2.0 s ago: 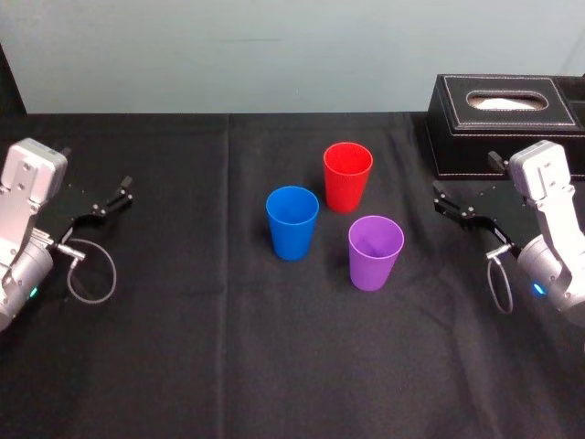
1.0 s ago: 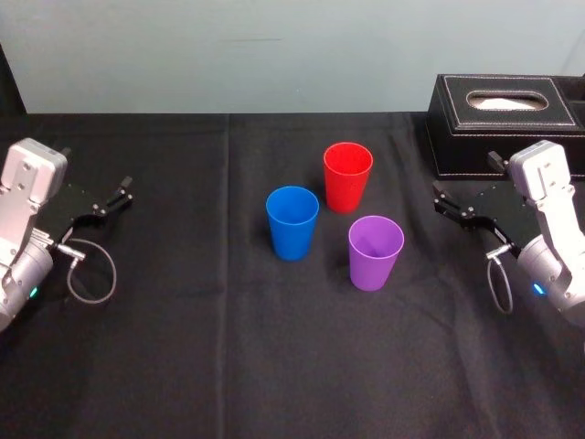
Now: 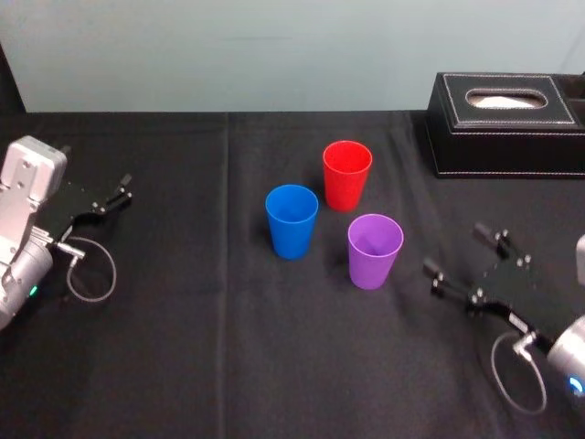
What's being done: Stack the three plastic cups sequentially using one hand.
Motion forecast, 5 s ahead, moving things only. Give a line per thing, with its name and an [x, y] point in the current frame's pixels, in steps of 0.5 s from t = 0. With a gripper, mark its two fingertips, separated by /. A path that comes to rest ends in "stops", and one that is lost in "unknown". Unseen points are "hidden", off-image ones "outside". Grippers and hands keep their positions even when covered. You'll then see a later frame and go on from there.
purple plastic cup: [375, 252] [375, 252] [375, 252] [375, 252] [375, 252] [371, 252] [368, 193] [366, 134] [359, 127] stops
robot's right gripper: [427, 257]/[474, 226] [389, 279]/[433, 244] [358, 256]/[401, 222] [339, 248]/[381, 217] [338, 247]/[381, 216] [342, 243]/[375, 219] [347, 179]/[381, 159] [336, 114]/[371, 99] [330, 105]/[364, 90] [330, 106]/[363, 91] [330, 112]/[363, 98]

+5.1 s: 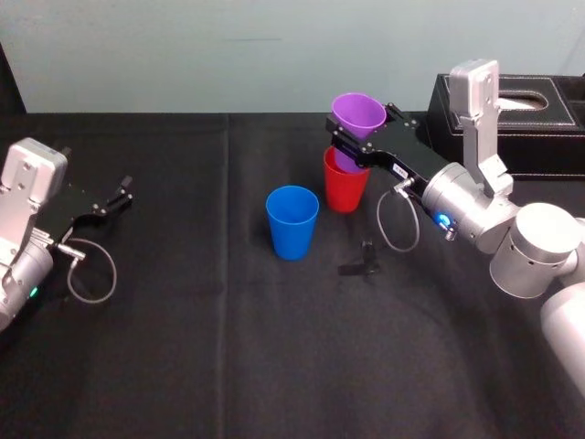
purple plastic cup: [356, 131] [354, 138] [352, 149] [352, 153] [350, 157] [349, 168] stops
robot's right gripper: [330, 114]/[363, 99] [328, 122]/[360, 107] [328, 136]/[359, 122] [326, 139]/[358, 123] [325, 139]/[360, 122] [323, 137]/[367, 115] [333, 184]/[377, 154] [322, 251]/[363, 214] [289, 248]/[330, 214] [270, 225]/[312, 195] [261, 214]/[304, 186]

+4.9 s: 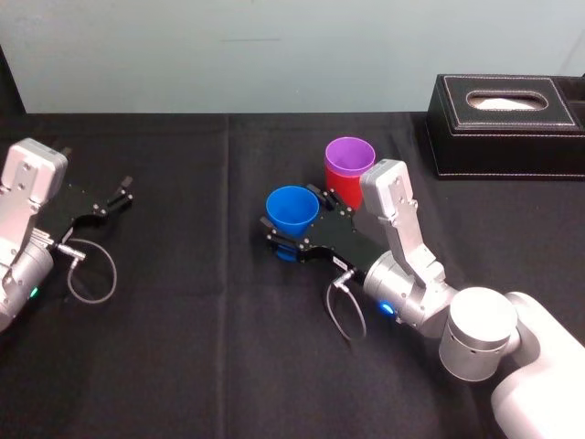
blue plastic cup: [292, 221] [292, 221] [293, 220] [310, 171] [329, 128] [353, 114] [358, 118] [355, 129] [353, 138] [351, 146] [349, 153]
robot's right gripper: [262, 216]/[305, 187] [261, 214]/[304, 185] [265, 211]/[300, 188] [275, 177]/[308, 156] [304, 104]/[339, 84] [330, 94]/[365, 76] [334, 102]/[368, 85] [332, 113]/[365, 97] [328, 129]/[360, 112] [325, 139]/[357, 122] [325, 140]/[357, 123]

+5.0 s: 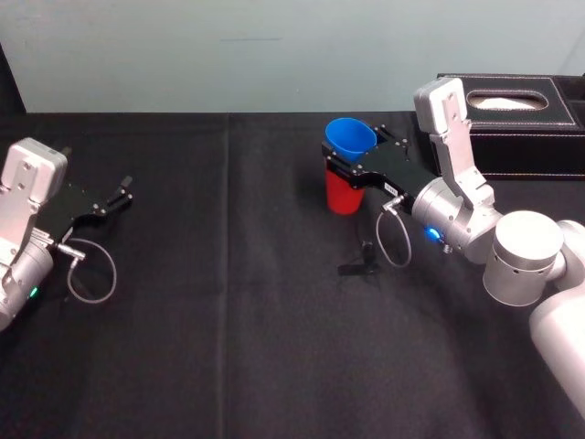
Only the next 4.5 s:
robot's right gripper: [325, 140]/[357, 123] [320, 143]/[364, 120] [327, 147]/[372, 122] [368, 198]/[416, 176] [381, 219]/[431, 199] stops

